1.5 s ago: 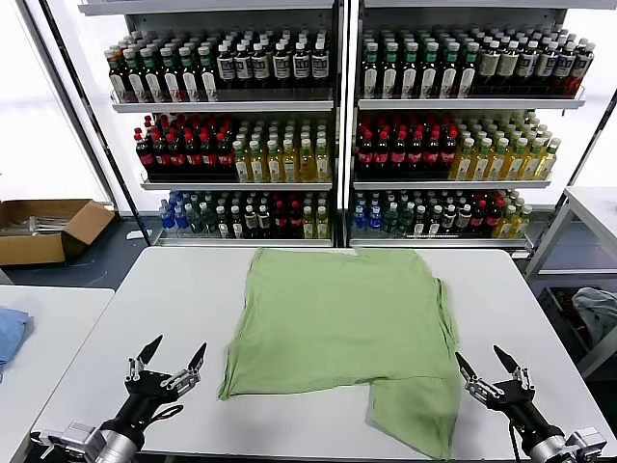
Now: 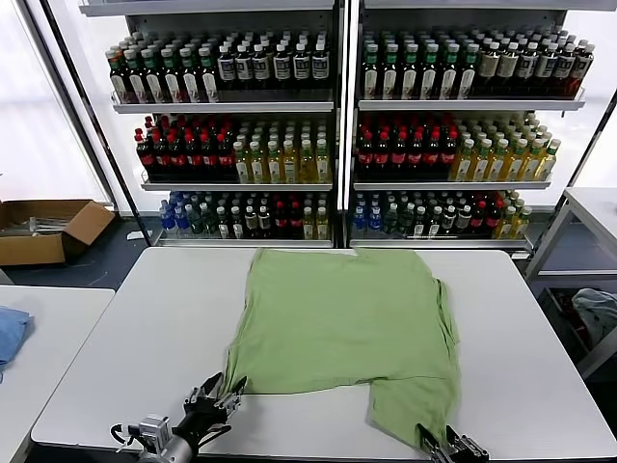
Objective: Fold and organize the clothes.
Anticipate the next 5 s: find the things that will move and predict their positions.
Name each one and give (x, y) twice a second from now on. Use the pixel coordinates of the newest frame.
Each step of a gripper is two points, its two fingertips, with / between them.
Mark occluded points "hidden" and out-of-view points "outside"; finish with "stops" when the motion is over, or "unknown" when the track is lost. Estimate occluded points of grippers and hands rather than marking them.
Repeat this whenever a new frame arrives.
green polo shirt: (350, 333) (349, 334) (347, 335) (346, 342) (344, 343) (340, 324) (338, 313) stops
robot's left gripper: (222, 376)/(247, 378) (237, 378)/(241, 378) (229, 370)/(231, 370) (220, 371)/(222, 371) (220, 362)/(223, 363) (225, 342)/(227, 342) (225, 320)/(228, 320) (205, 322)/(225, 319) (208, 344)/(239, 340) (216, 347)/(240, 344) (228, 349)/(233, 349)
robot's right gripper: (428, 435)/(421, 437) (423, 425)/(421, 426) (433, 426)/(430, 427) (438, 437)/(436, 438) (436, 379)/(433, 380) (431, 331)/(428, 331) (419, 313)/(413, 314) (442, 315)/(415, 319) (447, 352)/(412, 359) (438, 366)/(422, 369) (432, 369)/(429, 369)

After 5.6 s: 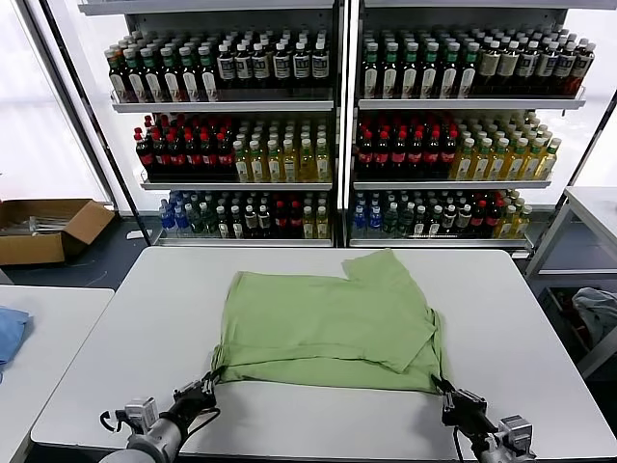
green polo shirt: (334, 327) (329, 352) (319, 366) (316, 367) (316, 367) (316, 367) (316, 367) (316, 367) (316, 367) (316, 366) (316, 374)
robot's left gripper: (223, 369)/(225, 369) (211, 400)/(213, 400) (181, 414)/(187, 414) (155, 392)/(186, 393) (170, 345)/(206, 351) (186, 312)/(217, 316) (193, 304)/(223, 305) (208, 309)/(233, 309) (221, 315)/(228, 315) (221, 307)/(223, 307) (218, 299)/(220, 299)
robot's right gripper: (436, 388)/(433, 389) (433, 413)/(430, 414) (436, 404)/(426, 408) (454, 346)/(422, 356) (432, 296)/(400, 305) (406, 275)/(378, 282) (389, 277)/(362, 284) (374, 288)/(359, 291) (364, 289)/(362, 289) (366, 277)/(364, 277) (389, 296)/(387, 297)

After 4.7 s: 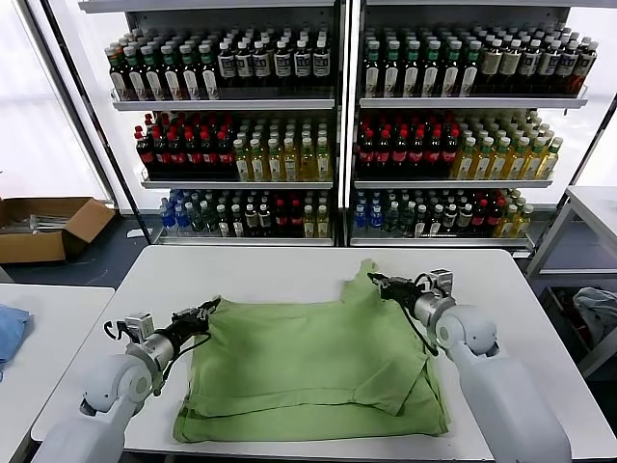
green polo shirt: (316, 366) (315, 382) (315, 395) (316, 395) (316, 395) (316, 395) (266, 391) (215, 387) (194, 383) (188, 381) (203, 385)
robot's left gripper: (219, 298)/(221, 298) (215, 312)/(217, 313) (206, 355)/(209, 356) (169, 363)/(196, 367) (167, 379)/(207, 375) (185, 394)/(208, 389) (200, 390)/(203, 390) (119, 359)/(122, 359) (44, 318)/(47, 318) (153, 319)/(156, 319) (225, 348)/(228, 348)
robot's right gripper: (376, 280)/(374, 280) (399, 320)/(397, 320) (424, 355)/(417, 356) (518, 342)/(485, 343) (547, 344)/(505, 343) (551, 342)/(509, 340) (549, 333)/(507, 331) (547, 324)/(506, 322) (545, 321)/(504, 319) (542, 325)/(501, 323) (539, 327)/(498, 325)

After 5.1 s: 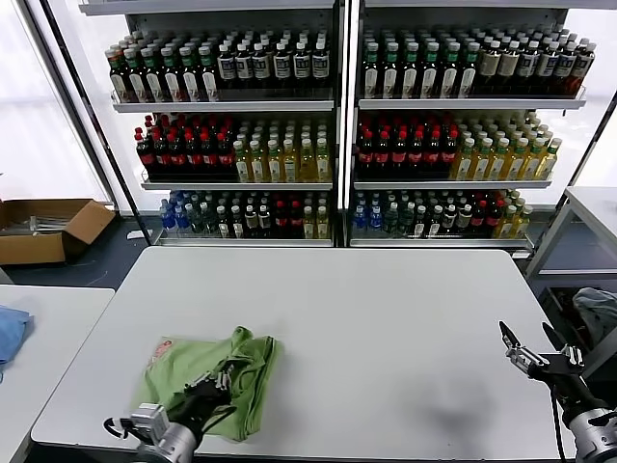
green polo shirt: (204, 387) (206, 388) (206, 388) (207, 388) (207, 387) (207, 385) (136, 376) (79, 356) (156, 367) (221, 362) (234, 363)
robot's left gripper: (235, 353)/(238, 354) (237, 351)/(259, 352) (150, 345)/(190, 343) (134, 364)/(172, 360) (153, 372)/(185, 369) (169, 374)/(179, 373) (106, 360)/(110, 359) (14, 322)/(19, 321) (182, 346)/(186, 345) (269, 348)/(275, 348) (269, 334)/(298, 333)
robot's right gripper: (539, 327)/(498, 324) (538, 327)/(497, 325) (533, 329)/(492, 327) (532, 328)/(491, 326) (533, 327)/(492, 326) (532, 325)/(491, 323) (526, 326)/(485, 325) (517, 327)/(477, 326) (516, 329)/(477, 328) (494, 330)/(455, 331) (410, 338)/(376, 342)

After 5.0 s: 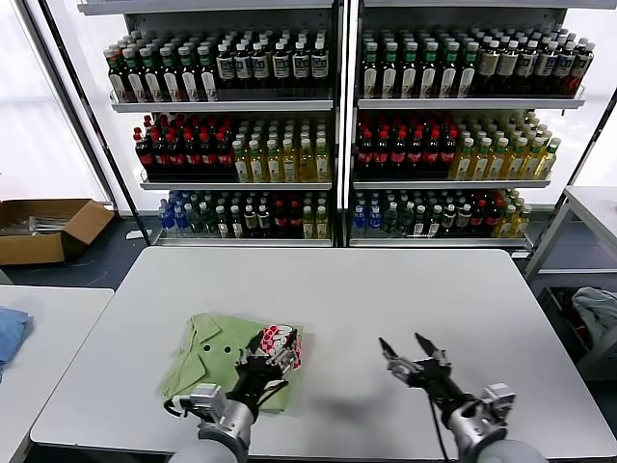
green polo shirt: (234, 363) (234, 363) (248, 363) (283, 363) (319, 363) (336, 363) (340, 363) (345, 364) stops
robot's left gripper: (269, 334)/(298, 333) (209, 316)/(249, 310) (200, 321)/(239, 314) (195, 329)/(234, 321) (199, 332)/(238, 324) (198, 337)/(237, 328) (201, 338)/(239, 329) (200, 342)/(238, 332) (198, 342)/(235, 332) (190, 338)/(228, 328) (184, 312)/(224, 311)
robot's right gripper: (410, 338)/(376, 342) (319, 359)/(286, 366) (284, 376)/(263, 381) (287, 375)/(283, 376) (360, 372)/(357, 373) (411, 347)/(394, 357) (408, 328)/(373, 345) (380, 343)/(346, 355) (359, 335)/(324, 347) (390, 312)/(352, 324) (487, 297)/(444, 301)

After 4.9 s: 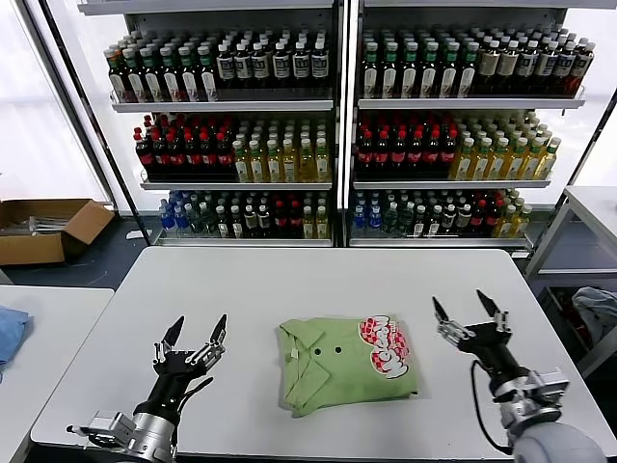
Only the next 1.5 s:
robot's left gripper: (186, 318)/(225, 316) (170, 301)/(212, 305) (152, 293)/(196, 299) (140, 293)/(186, 299)
robot's right gripper: (469, 295)/(427, 301) (521, 309)/(478, 310) (531, 319)/(488, 317) (526, 325)/(482, 324)

